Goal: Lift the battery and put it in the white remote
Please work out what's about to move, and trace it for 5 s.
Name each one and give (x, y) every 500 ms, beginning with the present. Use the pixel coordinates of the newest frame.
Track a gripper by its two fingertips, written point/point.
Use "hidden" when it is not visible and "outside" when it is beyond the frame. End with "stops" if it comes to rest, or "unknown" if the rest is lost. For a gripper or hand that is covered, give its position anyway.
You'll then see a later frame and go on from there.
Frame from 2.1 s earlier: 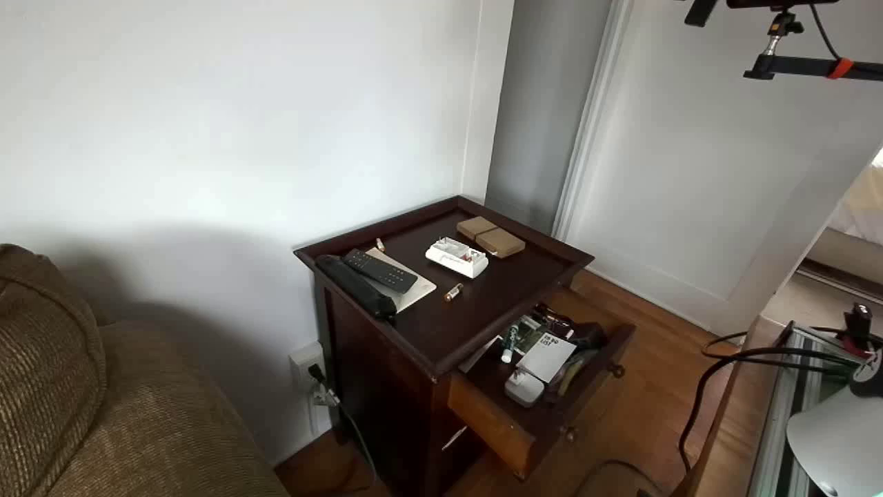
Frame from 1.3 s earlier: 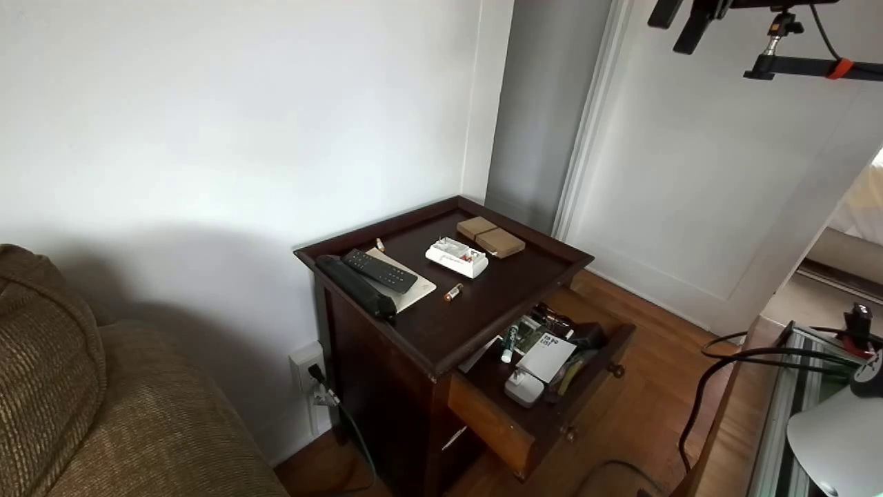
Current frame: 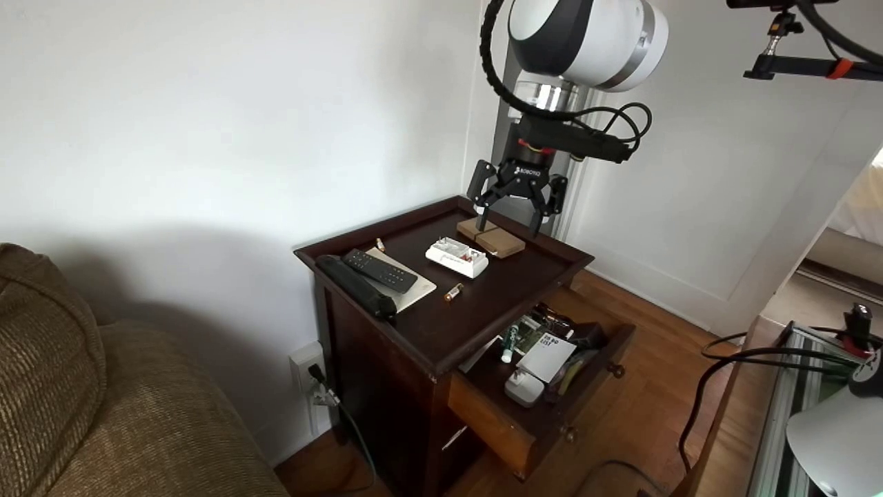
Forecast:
small battery: (453, 291) (453, 291) (453, 291) (453, 291) (453, 291) (454, 291) (456, 289) (456, 277) (455, 249) (457, 237) (461, 243)
gripper: (530, 236)/(482, 231) (525, 239)/(477, 233) (508, 267)/(461, 259) (491, 280)/(449, 274) (479, 290)/(447, 286) (475, 293)/(443, 289) (463, 296)/(455, 295) (457, 279)/(449, 277) (447, 244)/(440, 241) (464, 247)/(457, 244) (466, 248)/(459, 244)

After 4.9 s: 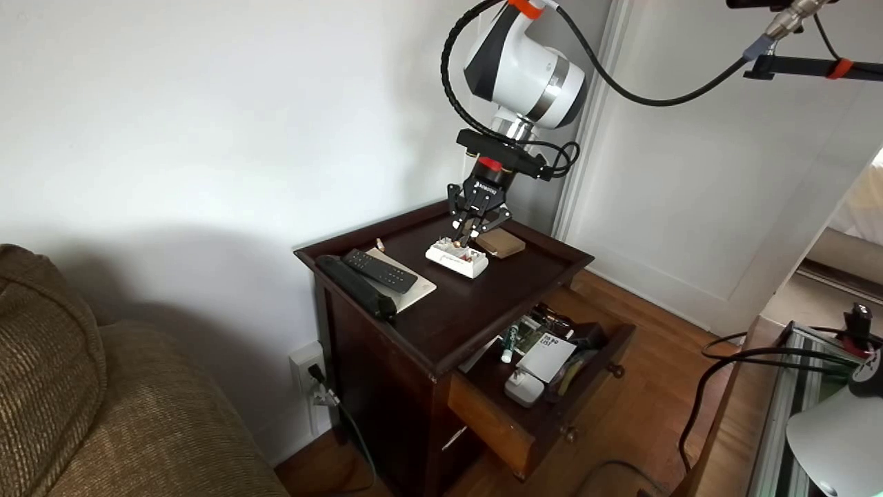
gripper: (464, 247)/(457, 244) (468, 253)/(461, 250) (473, 257)/(467, 253) (465, 258)/(459, 255) (464, 259)/(458, 256) (466, 259)/(461, 256) (468, 262)/(463, 259) (470, 260)/(464, 258) (470, 258)/(465, 255) (472, 258)/(466, 255) (482, 257)/(476, 254)

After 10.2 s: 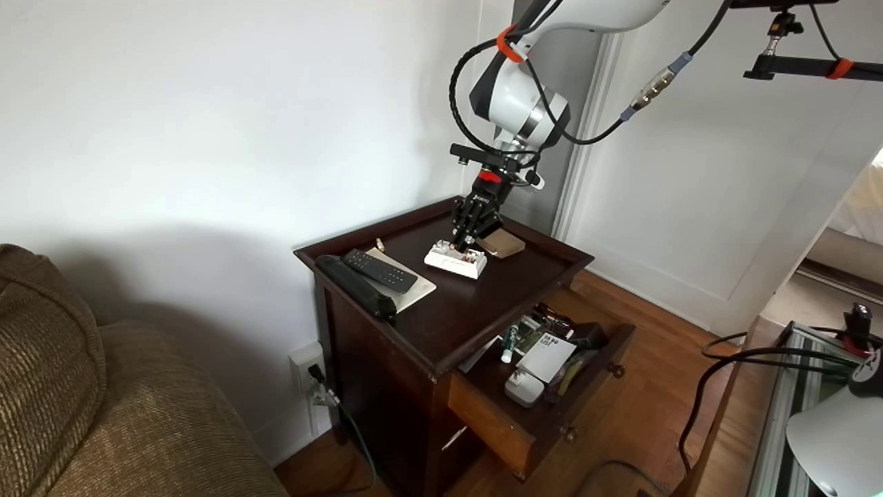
small battery: (457, 246) (459, 250) (460, 251) (464, 252) (463, 247) (470, 249) stops
gripper: (461, 252)/(456, 250) (465, 256)/(460, 254) (467, 258)/(461, 255) (471, 257)/(465, 255) (470, 253)/(463, 251) (478, 254)/(472, 252) (486, 256)/(480, 254) (485, 253)/(477, 252) stops

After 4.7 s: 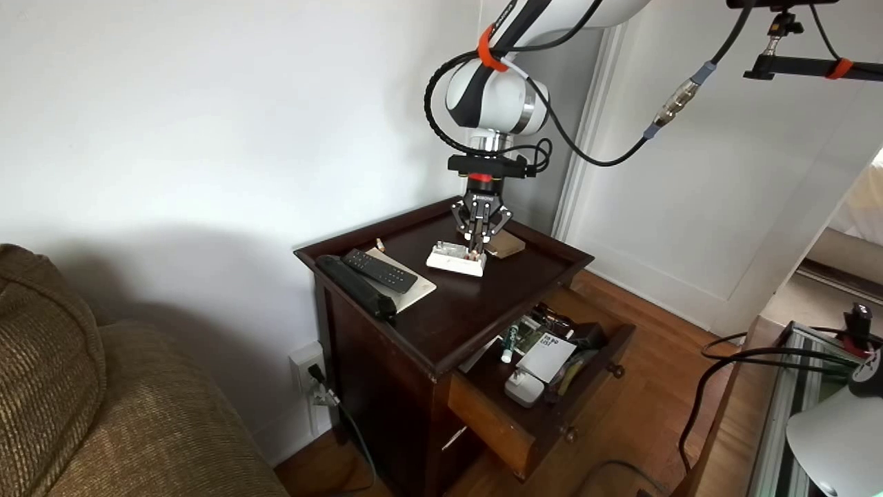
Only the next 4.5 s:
gripper: (481, 253)/(474, 252) (478, 258)/(471, 257) (479, 258)/(472, 258) (492, 257)/(465, 254) (494, 253)/(459, 250) (491, 242)/(451, 236) (485, 227)/(445, 221) (480, 215)/(439, 209) (475, 203)/(434, 192) (499, 194)/(457, 181)

